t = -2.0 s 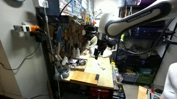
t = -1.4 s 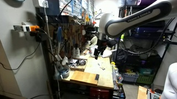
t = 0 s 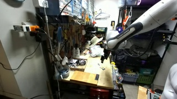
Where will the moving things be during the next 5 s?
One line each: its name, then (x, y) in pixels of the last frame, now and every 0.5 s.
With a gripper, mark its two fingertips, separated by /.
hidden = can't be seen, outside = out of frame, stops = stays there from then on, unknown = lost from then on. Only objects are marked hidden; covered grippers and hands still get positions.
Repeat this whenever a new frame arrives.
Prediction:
gripper: (106, 60)/(102, 63) (106, 60)/(102, 63) (106, 62)/(102, 65) (105, 64)/(101, 68) (104, 66)/(101, 68) (104, 67)/(102, 69) (103, 68)/(102, 69) (103, 68)/(102, 69) stops

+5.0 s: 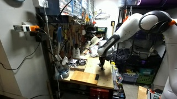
small metal wrench: (102, 68) (98, 66) (92, 65) (86, 64) (82, 64) (80, 65) stops
gripper: (102, 69)/(102, 69) (98, 67)/(98, 67) (90, 64)/(89, 64) (86, 64)/(85, 64) (83, 65)/(82, 65) (81, 66)/(80, 66) (80, 67)/(79, 66) (81, 65)/(76, 63) (86, 61)/(80, 60) (95, 59)/(90, 60) (102, 57)/(99, 58)

